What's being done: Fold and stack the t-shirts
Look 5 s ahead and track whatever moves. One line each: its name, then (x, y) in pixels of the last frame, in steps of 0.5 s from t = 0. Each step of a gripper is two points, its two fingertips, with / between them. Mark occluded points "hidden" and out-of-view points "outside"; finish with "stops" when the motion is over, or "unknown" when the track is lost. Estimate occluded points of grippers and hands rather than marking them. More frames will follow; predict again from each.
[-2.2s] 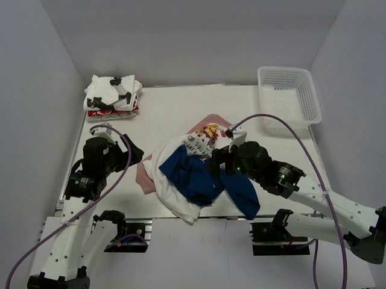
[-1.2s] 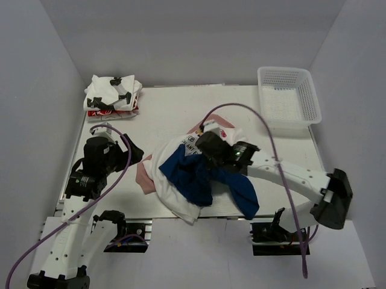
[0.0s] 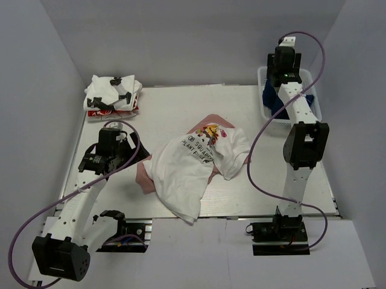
white t-shirt with colourful print and lettering: (194, 165) (194, 165) (194, 165) (204, 148) (270, 70) (298, 92) (294, 105) stops
pink t-shirt with pixel-art print: (194, 153) (194, 153) (194, 153) (194, 152) (195, 147) (195, 147) (195, 147) (195, 147) (195, 147) (194, 143) (199, 130)
robot's left gripper: (131, 162)/(149, 154) (133, 164)/(150, 155) (133, 164)/(151, 155) (133, 164)/(151, 155) (137, 162)/(153, 154) (134, 159)/(150, 150) (134, 166)/(149, 156) (140, 176)/(154, 167) (153, 166)/(153, 166) (146, 154)/(146, 154) (100, 106)/(100, 106)
robot's right gripper: (277, 71)/(292, 71) (220, 123)/(238, 119) (201, 138)/(216, 132) (218, 105)/(218, 105) (309, 45)/(309, 45) (301, 75)/(312, 79) (257, 104)/(278, 106) (213, 115)/(230, 111) (208, 110)/(223, 106) (219, 113)/(219, 113) (299, 65)/(299, 65)

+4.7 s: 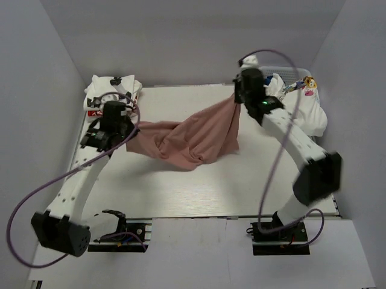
pink t-shirt with pixel-art print: (193, 136) (205, 124) (206, 146) (203, 152) (202, 152) (209, 150) (217, 151) (217, 150) (217, 150) (208, 141) (208, 138)
robot's left gripper: (135, 130)/(135, 130) (81, 109)/(81, 109) (118, 126)/(118, 126) (115, 147)/(132, 136) (117, 160)/(134, 148) (122, 160)/(138, 149) (129, 170)/(144, 161) (142, 163)/(142, 163) (144, 164)/(144, 164) (144, 139)/(144, 139) (84, 84)/(84, 84)
robot's right gripper: (239, 92)/(239, 92) (313, 74)/(313, 74) (266, 103)/(266, 103) (231, 117)/(250, 115) (216, 158)/(232, 153) (230, 150)/(246, 150) (231, 145)/(249, 144) (242, 167)/(261, 169) (245, 194)/(262, 198) (249, 161)/(249, 161) (302, 103)/(302, 103)

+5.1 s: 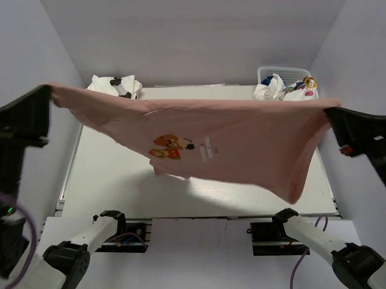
pink t-shirt with pixel-art print: (208, 137) (187, 169) (195, 183) (198, 182) (198, 182) (197, 182) (194, 177) (190, 164) (189, 149) stops
robot's left gripper: (46, 81)/(46, 81) (61, 50)/(61, 50) (136, 110)/(154, 103) (136, 130)/(153, 123) (144, 150)/(160, 144) (142, 153)/(159, 146) (141, 146)/(158, 140) (143, 129)/(159, 126) (145, 120)/(162, 117) (130, 179)/(147, 167) (136, 218)/(150, 204)
robot's right gripper: (327, 103)/(327, 103) (308, 99)/(308, 99) (242, 124)/(254, 125) (235, 128)/(253, 130) (225, 133)/(242, 135) (235, 118)/(251, 120) (226, 134)/(244, 134) (227, 139)/(244, 140) (228, 125)/(246, 126) (235, 143)/(253, 146) (235, 148)/(253, 152)

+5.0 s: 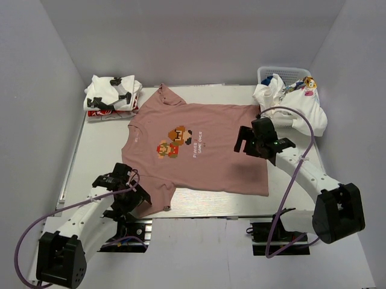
pink t-shirt with pixel-art print: (189, 149) (189, 149) (189, 149) (190, 148) (192, 140) (191, 132) (191, 129) stops
robot's left gripper: (136, 218)/(150, 204) (146, 205)/(146, 205) (147, 198)/(147, 198) (148, 186)/(148, 186) (151, 148)/(151, 148) (142, 126)/(156, 115) (136, 147)/(151, 135) (137, 157)/(152, 146) stops
robot's right gripper: (236, 148)/(253, 152) (246, 168)/(264, 175) (249, 182)/(266, 191) (257, 185)/(257, 185) (253, 157)/(253, 157) (248, 128)/(264, 135) (229, 143)/(246, 147) (218, 139)/(234, 141) (227, 118)/(244, 120) (228, 137)/(245, 139) (228, 117)/(244, 120)

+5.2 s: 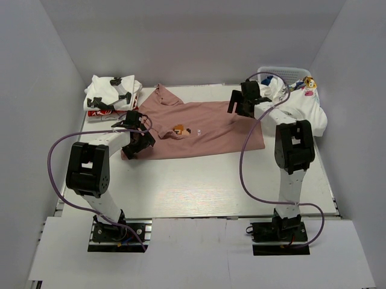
pink t-shirt with pixel-art print: (189, 126) (189, 126) (201, 139) (207, 146) (205, 148) (200, 154) (198, 157) stops
robot's left gripper: (136, 156)/(151, 146) (135, 158)/(151, 148) (133, 187)/(148, 174) (140, 148)/(154, 136) (143, 155)/(157, 144) (136, 177)/(150, 164) (132, 188)/(146, 174) stops
robot's right gripper: (231, 111)/(247, 114) (233, 138)/(249, 142) (242, 165)/(259, 172) (231, 151)/(249, 152) (213, 154)/(230, 145) (173, 146)/(181, 129) (164, 150)/(169, 132) (171, 170)/(173, 152) (170, 155)/(170, 155) (176, 148)/(176, 148) (176, 143)/(184, 140)

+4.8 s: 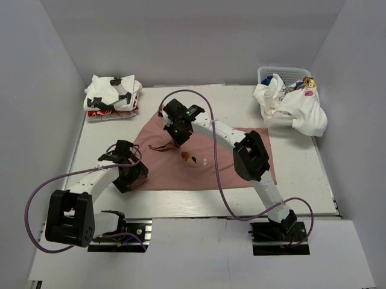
pink t-shirt with pixel-art print: (198, 157) (198, 157) (198, 157) (196, 161) (195, 163) stops
robot's left gripper: (130, 189)/(145, 175) (127, 190)/(142, 177) (134, 165)/(149, 153) (135, 179)/(150, 167) (128, 172)/(142, 158) (140, 127)/(156, 117) (150, 118)/(161, 111) (158, 113)/(158, 113) (154, 115)/(154, 115) (150, 121)/(150, 121) (148, 128)/(148, 128)
robot's right gripper: (177, 146)/(177, 146) (180, 130)/(198, 127) (226, 158)/(245, 158) (233, 177)/(251, 179) (233, 169)/(252, 171) (238, 142)/(256, 147) (242, 143)/(260, 149) (248, 147)/(267, 153) (245, 130)/(262, 136) (240, 126)/(256, 132) (244, 133)/(257, 138)

